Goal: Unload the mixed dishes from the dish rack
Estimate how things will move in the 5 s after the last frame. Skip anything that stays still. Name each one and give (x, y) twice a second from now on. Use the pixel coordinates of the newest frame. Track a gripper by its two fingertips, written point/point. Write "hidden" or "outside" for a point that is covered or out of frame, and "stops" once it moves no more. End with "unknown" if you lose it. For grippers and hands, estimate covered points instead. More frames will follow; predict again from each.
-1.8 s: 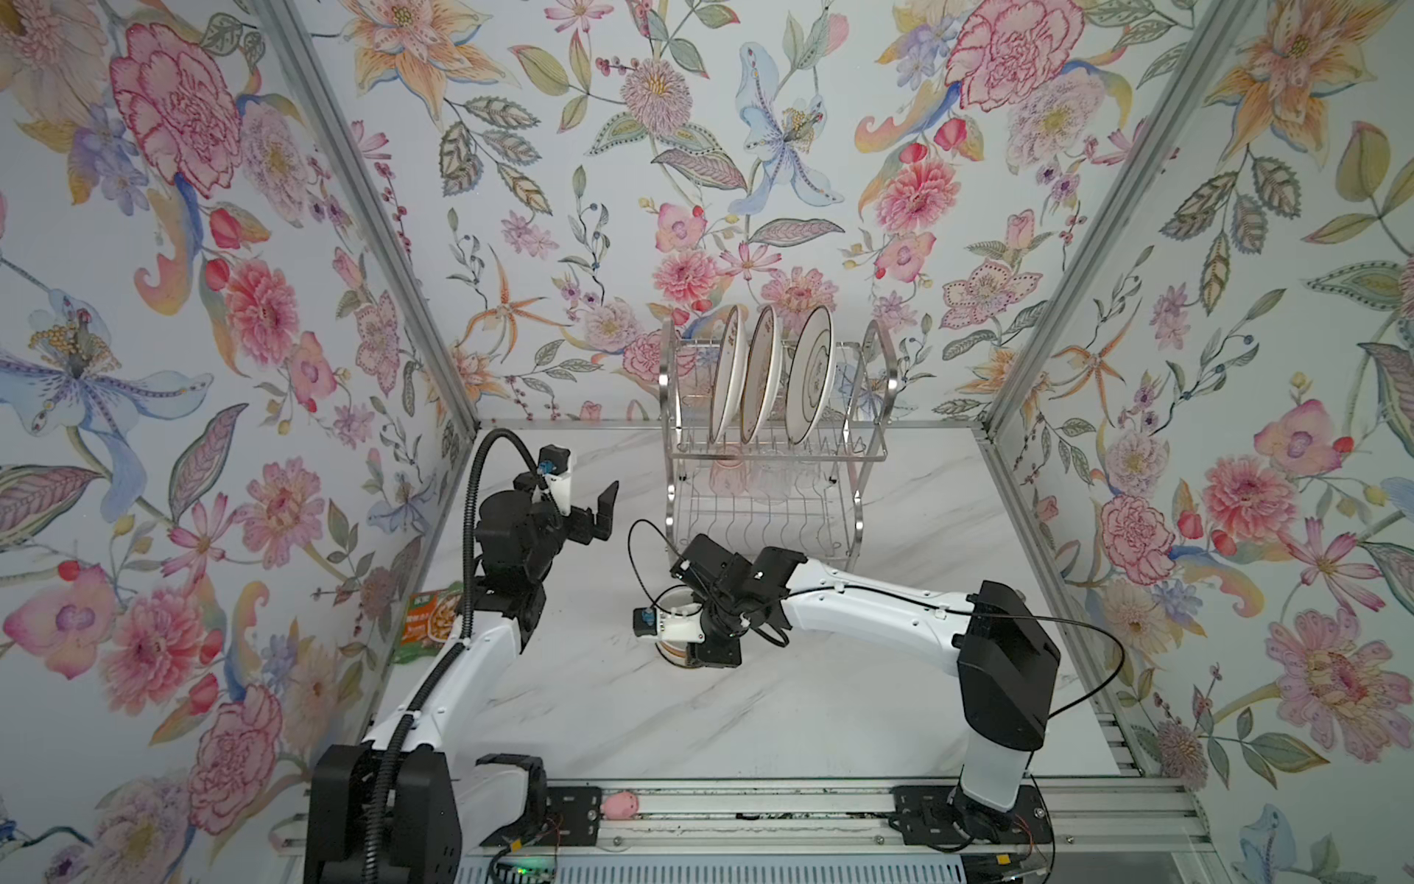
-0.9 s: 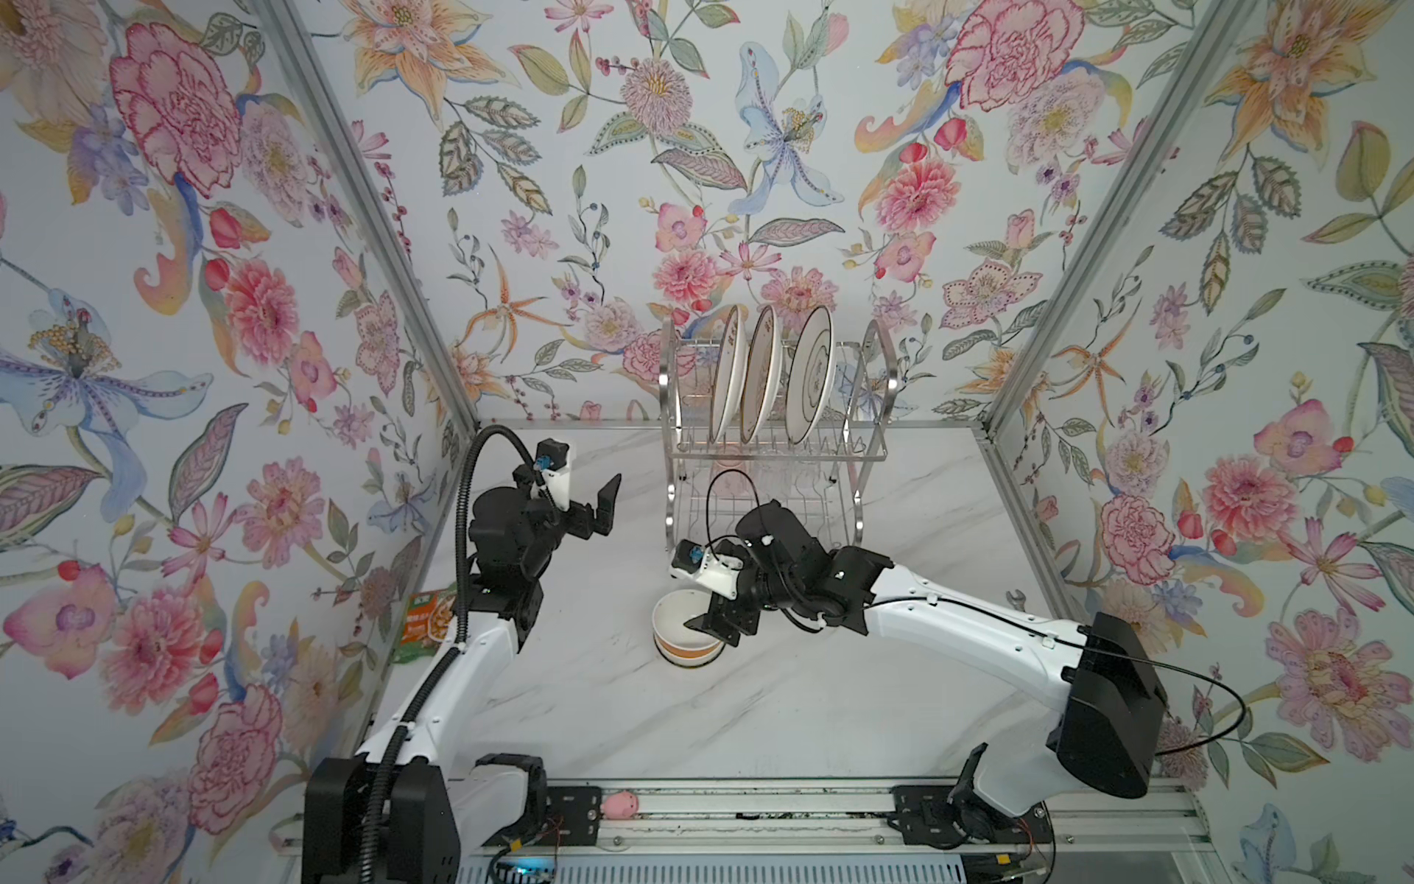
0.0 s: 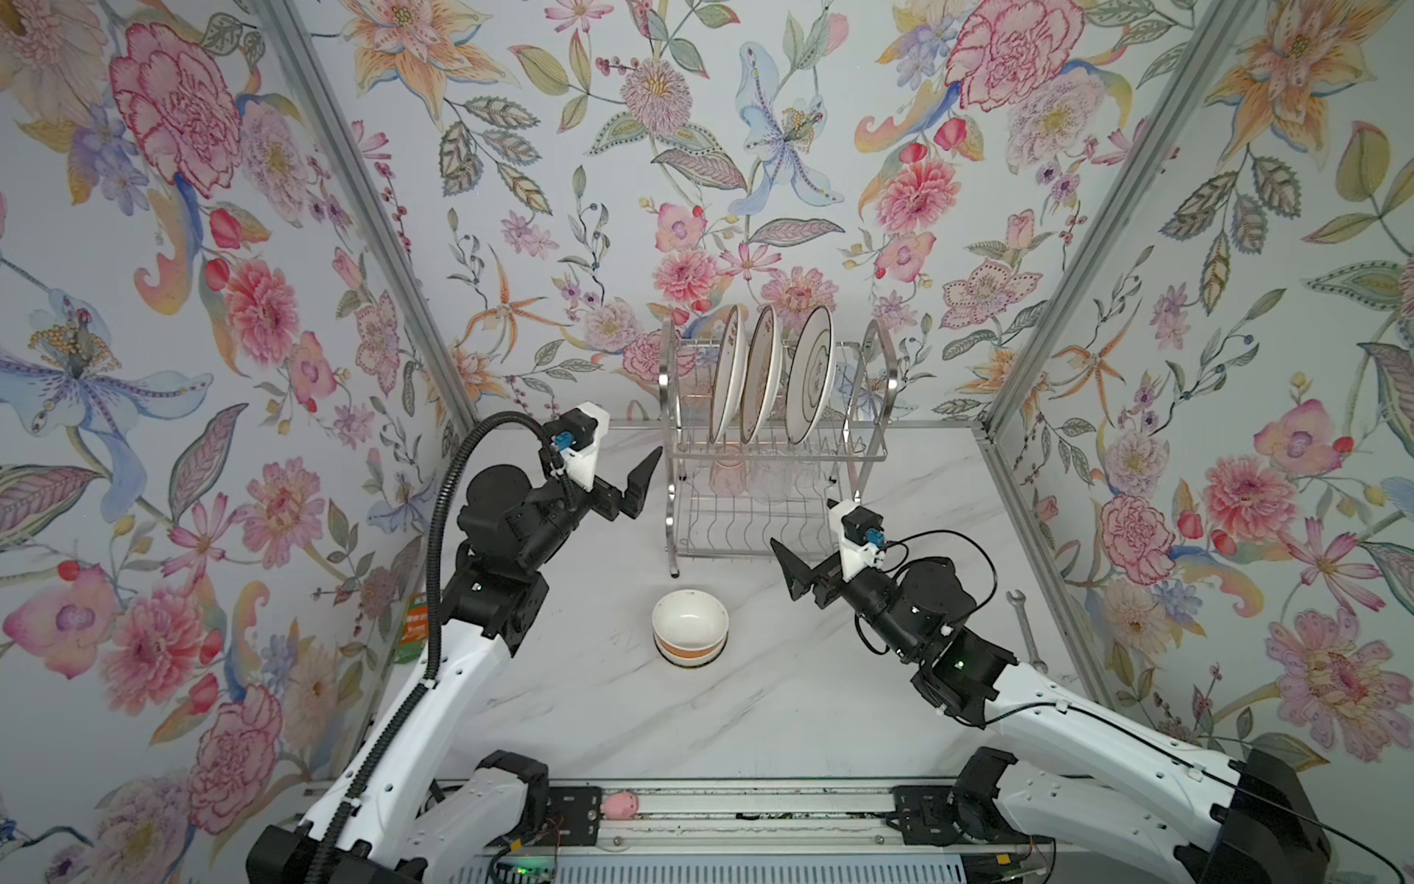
robot's left gripper: (601, 413)/(661, 450) (689, 403)/(735, 436) (710, 393)/(739, 408) (718, 393)/(738, 402) (725, 393)/(740, 399) (730, 396)/(740, 400) (732, 396)/(738, 398) (733, 395)/(737, 397) (733, 391)/(737, 393) (732, 380)/(737, 383) (708, 379)/(713, 382)
robot's right gripper: (773, 539)/(828, 503) (803, 520)/(861, 492) (815, 512)/(873, 487) (818, 510)/(875, 485) (821, 507)/(878, 483) stops

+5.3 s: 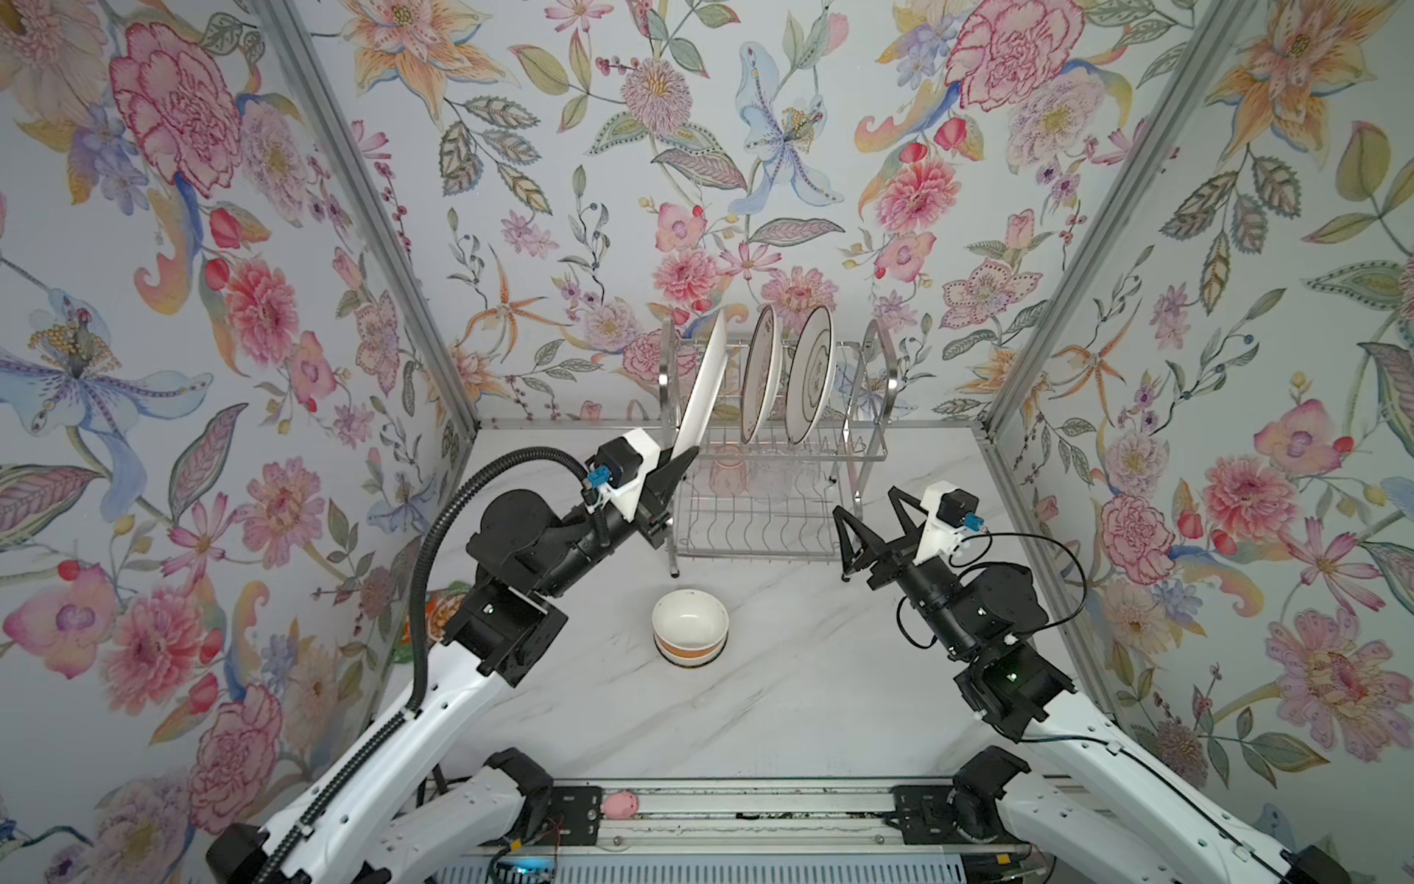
white plate with orange sunburst: (700, 387) (699, 495) (723, 558) (744, 564) (760, 566) (763, 567) (767, 568) (813, 552) (826, 614) (820, 642) (812, 639)
robot's left gripper: (693, 446)/(698, 450) (683, 554)/(686, 559) (713, 609)/(714, 614) (735, 609)/(734, 613) (747, 611)/(746, 615) (751, 613)/(750, 617) (753, 613)/(752, 617) (743, 567)/(750, 621) (696, 527)/(733, 592) stops
robot's right gripper: (837, 509)/(889, 492) (858, 525)/(904, 520) (852, 542)/(886, 548) (816, 555)/(841, 567) (807, 556)/(825, 565) (812, 564)/(821, 569) (817, 565)/(819, 566) (863, 555)/(865, 556) (874, 609)/(877, 610) (864, 636)/(867, 637) (854, 634)/(856, 635)

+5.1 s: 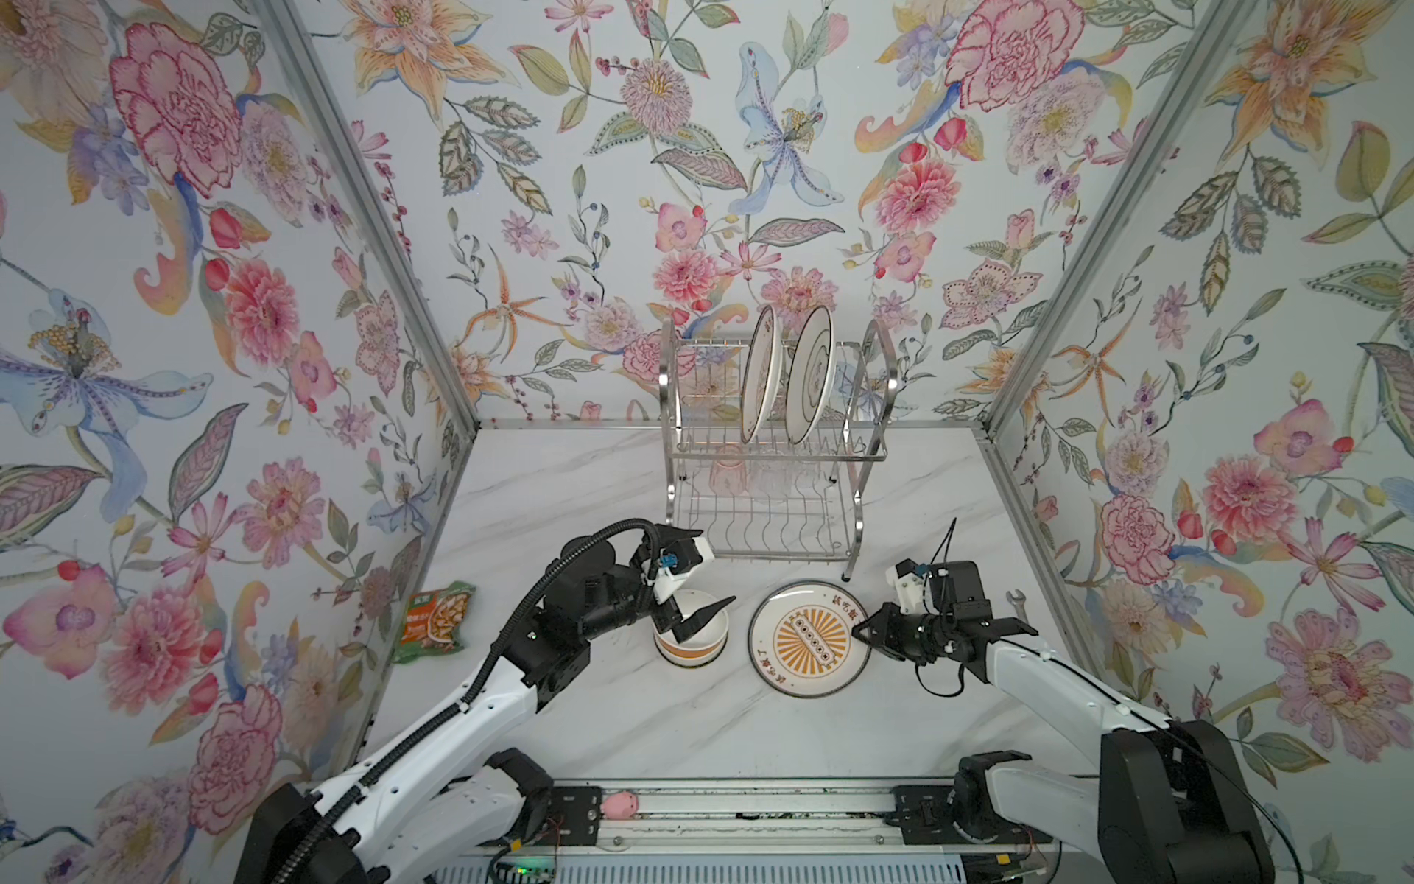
robot's left gripper: (701, 535)/(732, 597) (706, 520)/(739, 582) (696, 468)/(741, 528) (703, 411)/(756, 463) (736, 387)/(774, 413) (753, 391)/(778, 404) (763, 391)/(784, 401) stops
robot's right gripper: (853, 632)/(856, 634) (848, 631)/(864, 641) (856, 612)/(888, 627) (867, 582)/(911, 583) (864, 540)/(917, 523) (862, 519)/(915, 492) stops

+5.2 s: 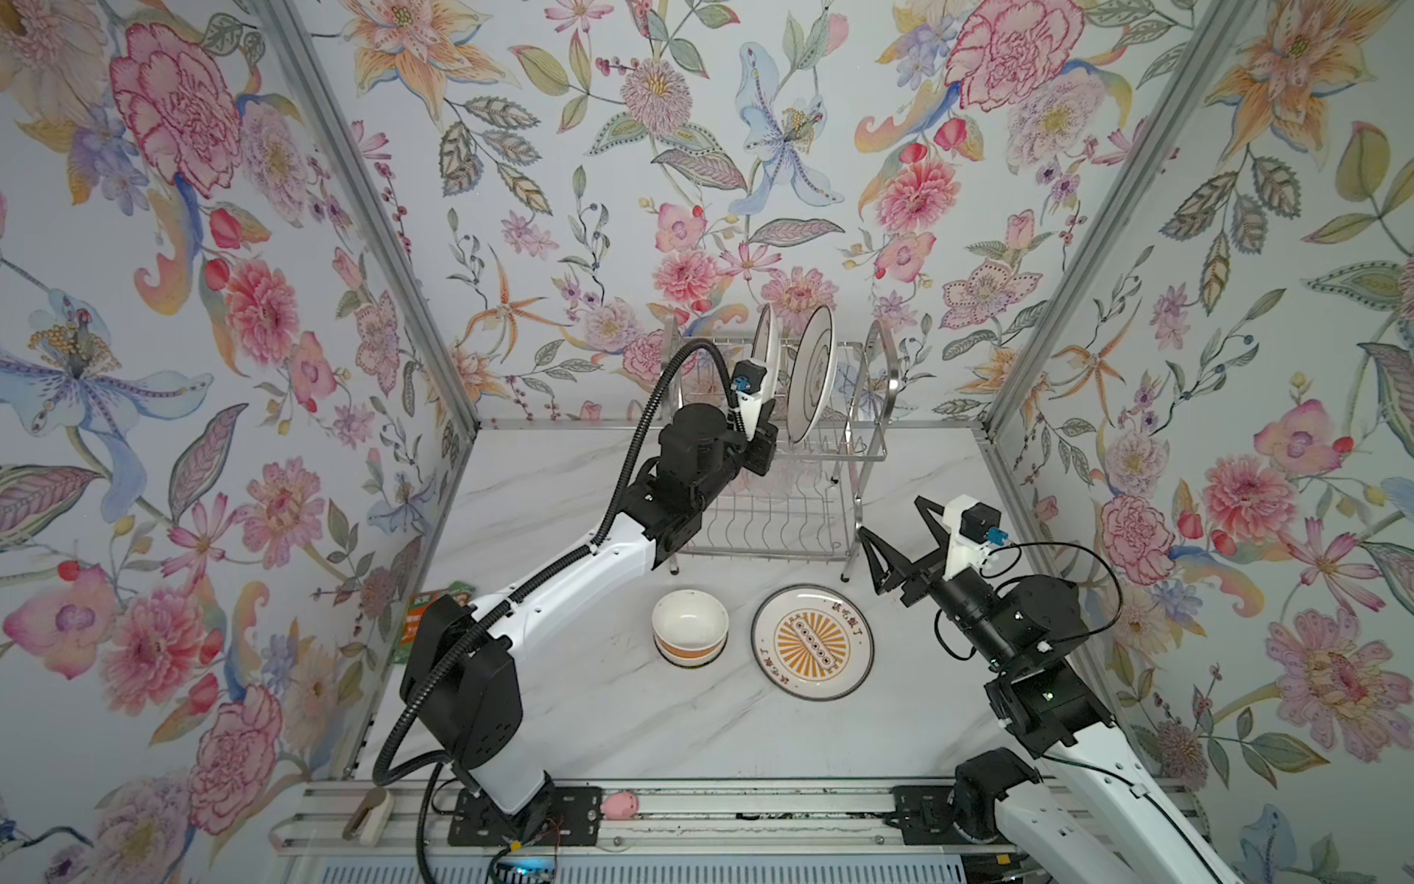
white plate with orange sunburst: (764, 369) (769, 359) (773, 334) (764, 346) (745, 438) (749, 490) (754, 542) (764, 563) (770, 562) (770, 564) (789, 558)
robot's left gripper: (769, 400)/(774, 402) (770, 399)/(774, 401) (784, 375)/(788, 378) (766, 404)/(771, 409) (731, 508)/(735, 514) (721, 586)/(723, 592) (731, 602)/(731, 606) (745, 600)/(744, 604) (750, 601)/(749, 605) (751, 605)/(750, 608) (756, 571)/(752, 610)
robot's right gripper: (862, 528)/(916, 501) (860, 528)/(913, 501) (857, 525)/(908, 499) (856, 512)/(903, 492) (869, 513)/(909, 507) (862, 527)/(892, 530) (831, 535)/(854, 542) (819, 556)/(836, 562) (816, 562)/(828, 567) (817, 560)/(821, 562) (829, 549)/(832, 550)

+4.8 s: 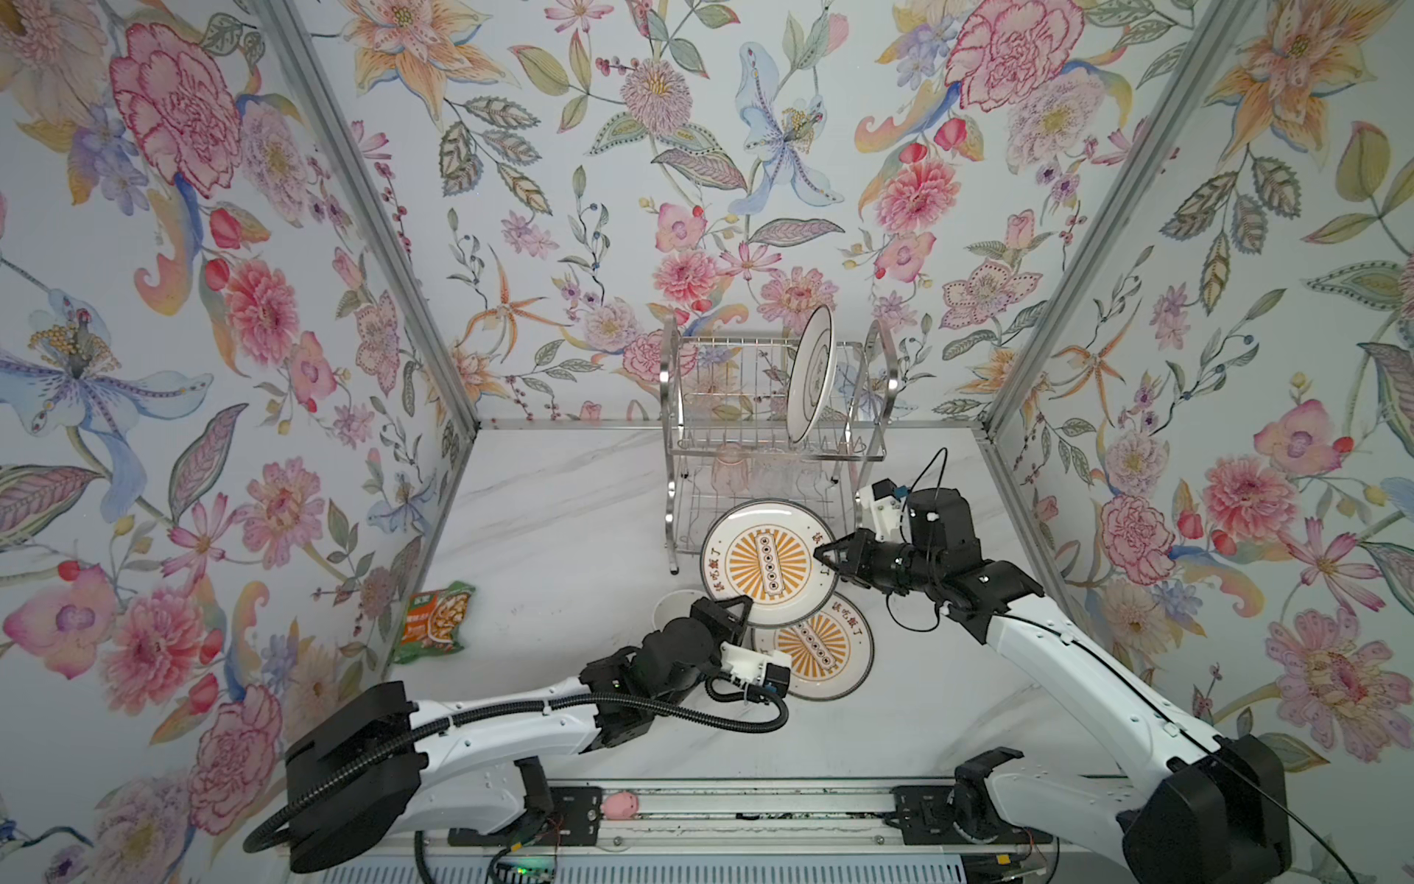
white plate with orange sunburst: (769, 564) (820, 550) (834, 608) (829, 630) (824, 636) stops
robot's left gripper: (750, 598)/(749, 605) (727, 546)/(746, 596) (681, 495)/(724, 556) (706, 534)/(733, 598) (707, 544)/(731, 607) (708, 541)/(732, 604) (709, 538)/(733, 601) (705, 527)/(733, 589) (705, 518)/(734, 580) (710, 492)/(745, 553) (711, 432)/(758, 487)
robot's right gripper: (816, 553)/(818, 554) (869, 548)/(871, 550) (881, 606)/(884, 607) (873, 624)/(875, 625) (867, 630)/(869, 631) (867, 637)/(869, 638) (862, 635)/(873, 643) (865, 631)/(882, 643) (862, 625)/(883, 638) (859, 618)/(883, 632) (867, 574)/(913, 586)

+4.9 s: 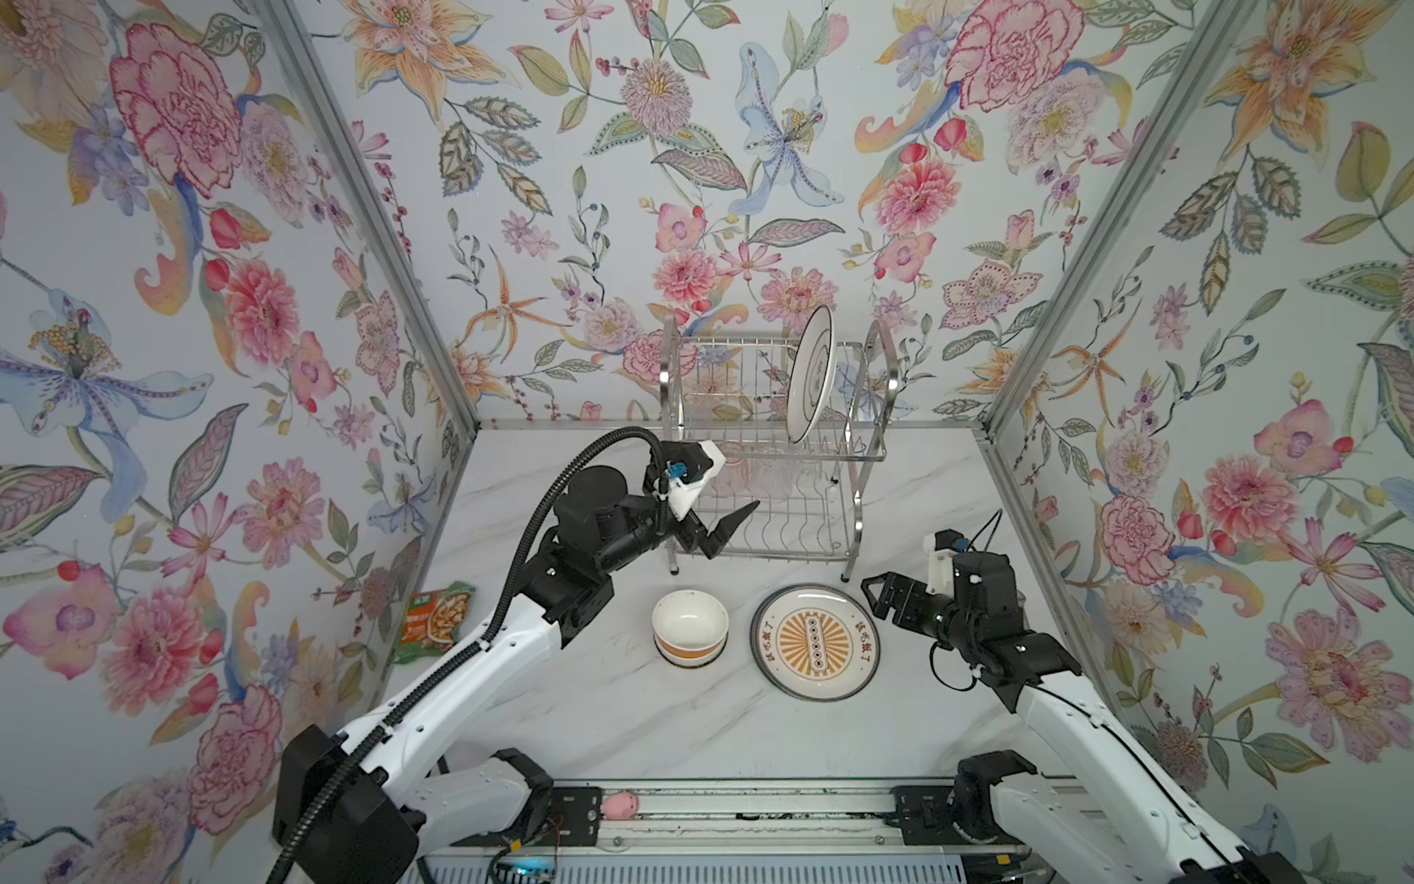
white plate with dark rim: (811, 373) (811, 373) (811, 373) (811, 373) (811, 373) (811, 369) (811, 369) (811, 363) (811, 357) (815, 323) (800, 340)
robot's left gripper: (710, 444)/(755, 500) (754, 400)/(799, 445) (792, 397)/(827, 428) (809, 389)/(831, 405) (820, 395)/(832, 403) (821, 390)/(826, 393) (819, 389)/(824, 392) (822, 386)/(827, 388) (825, 377)/(830, 378) (825, 352)/(831, 354) (800, 392)/(805, 396)
robot's right gripper: (864, 583)/(906, 597) (880, 550)/(931, 548) (882, 536)/(935, 529) (884, 529)/(938, 521) stops

